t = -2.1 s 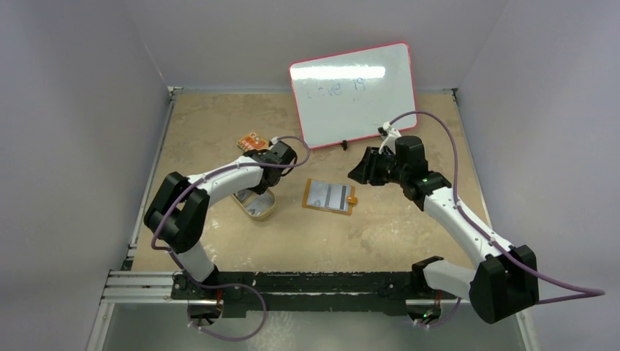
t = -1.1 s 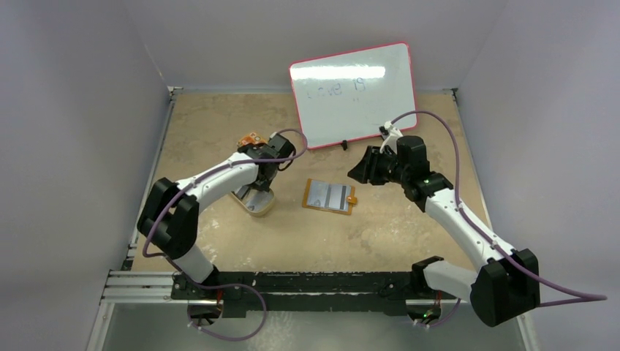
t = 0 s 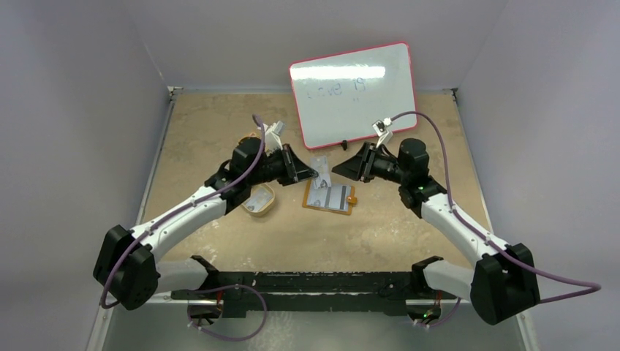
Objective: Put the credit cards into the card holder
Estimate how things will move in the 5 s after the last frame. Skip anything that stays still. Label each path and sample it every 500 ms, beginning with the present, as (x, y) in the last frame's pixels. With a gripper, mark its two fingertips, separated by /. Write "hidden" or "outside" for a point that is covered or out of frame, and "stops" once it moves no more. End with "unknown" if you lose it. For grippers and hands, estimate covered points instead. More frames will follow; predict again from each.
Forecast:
silver credit card: (321, 172) (324, 174) (329, 178) (336, 184) (336, 192) (339, 197) (340, 198) (339, 198) (338, 198) stops
robot's left gripper: (316, 174)/(317, 173) (321, 175)/(321, 175) (314, 182)/(320, 181) (294, 188)/(304, 187) (298, 197)/(305, 197) (306, 201)/(309, 202) (308, 202)/(310, 202) (308, 202)/(311, 202) stops
robot's right gripper: (333, 168)/(336, 168) (332, 167)/(333, 167) (332, 170)/(332, 170) (342, 176)/(342, 176) (340, 188)/(340, 188) (337, 189)/(337, 189) (336, 190)/(336, 190) (334, 190)/(334, 190) (329, 192)/(330, 192) (327, 191)/(329, 191) (332, 192)/(338, 194)

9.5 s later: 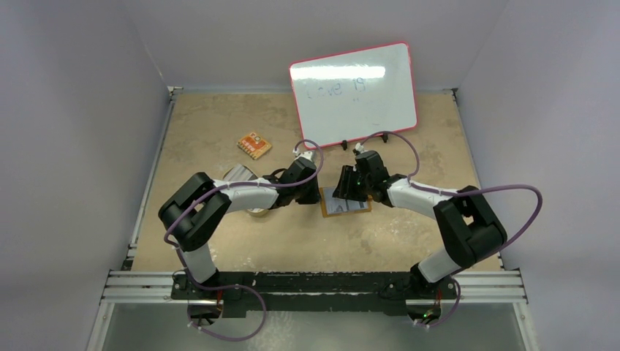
robot's left gripper: (319, 199)/(321, 198) (319, 198)/(321, 198) (315, 196)/(318, 196) (319, 192)/(322, 191) (316, 201)/(320, 201) (316, 203)/(319, 203) (317, 203)/(320, 203) (317, 202)/(320, 202) (318, 202)/(321, 202) (316, 202)/(319, 201) (275, 172)/(291, 174)
robot's right gripper: (334, 195)/(344, 196) (329, 196)/(339, 197) (330, 199)/(340, 201) (340, 199)/(353, 203) (345, 200)/(360, 204) (343, 198)/(361, 203) (337, 196)/(353, 200) (332, 194)/(346, 199) (327, 188)/(338, 193) (326, 193)/(336, 197) (332, 180)/(345, 182)

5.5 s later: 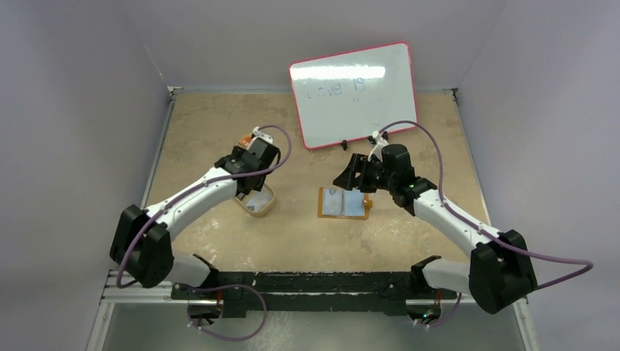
silver credit card with black stripe: hidden hidden hidden hidden hidden hidden hidden (297, 173) (323, 186) (331, 204) (331, 205)
robot's left gripper: (232, 174)/(250, 180) (233, 176)/(250, 184) (232, 177)/(245, 184) (234, 178)/(242, 182) (237, 179)/(241, 182) (243, 183)/(244, 184) (252, 181)/(254, 182) (298, 173)/(300, 173) (322, 188)/(322, 188) (328, 205)/(329, 204) (329, 207)/(330, 207)
robot's right gripper: (334, 182)/(349, 183) (334, 180)/(349, 181) (334, 180)/(349, 181) (334, 180)/(349, 181) (334, 180)/(348, 181) (334, 180)/(348, 181) (343, 179)/(358, 182) (359, 190)/(373, 193) (358, 196)/(364, 198) stops

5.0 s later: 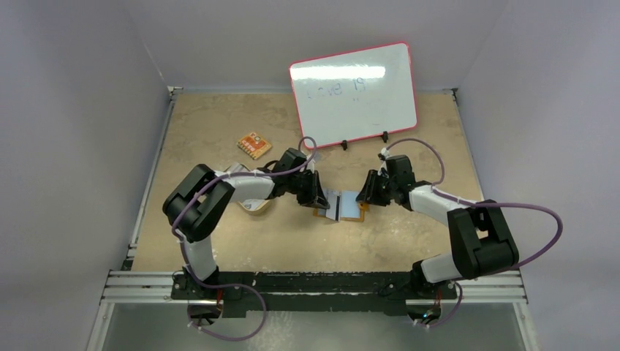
silver credit card with black stripe: (331, 206) (330, 204) (332, 203) (334, 205) (336, 204) (342, 204) stops
robot's left gripper: (329, 207)/(330, 207) (328, 204)/(329, 203) (329, 202)/(330, 202) (329, 206)/(330, 206) (330, 202)/(331, 202) (335, 203)/(336, 203) (332, 200)/(338, 199) (330, 198)/(336, 197) (334, 199)/(340, 198) (342, 199)/(348, 198) (336, 197)/(343, 196)

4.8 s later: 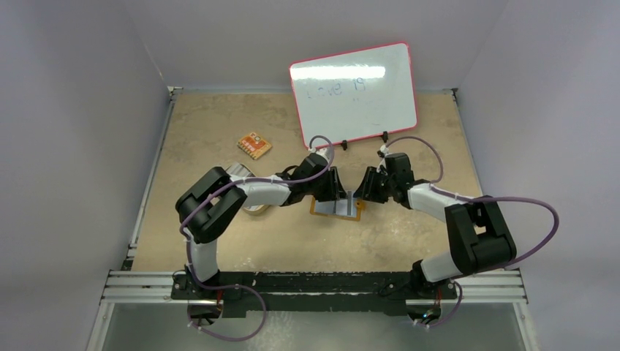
robot's left gripper: (340, 197)/(347, 196) (335, 196)/(343, 195) (340, 195)/(348, 194) (336, 192)/(344, 191) (336, 195)/(344, 194) (339, 196)/(347, 195) (316, 185)/(331, 188) (244, 170)/(261, 175) (232, 179)/(248, 187) (230, 177)/(243, 186) (233, 178)/(241, 183)
robot's right gripper: (354, 195)/(362, 197) (355, 195)/(362, 197) (354, 193)/(361, 194) (354, 193)/(361, 194) (353, 193)/(360, 194) (352, 192)/(359, 193) (354, 191)/(362, 192) (356, 180)/(365, 181) stops

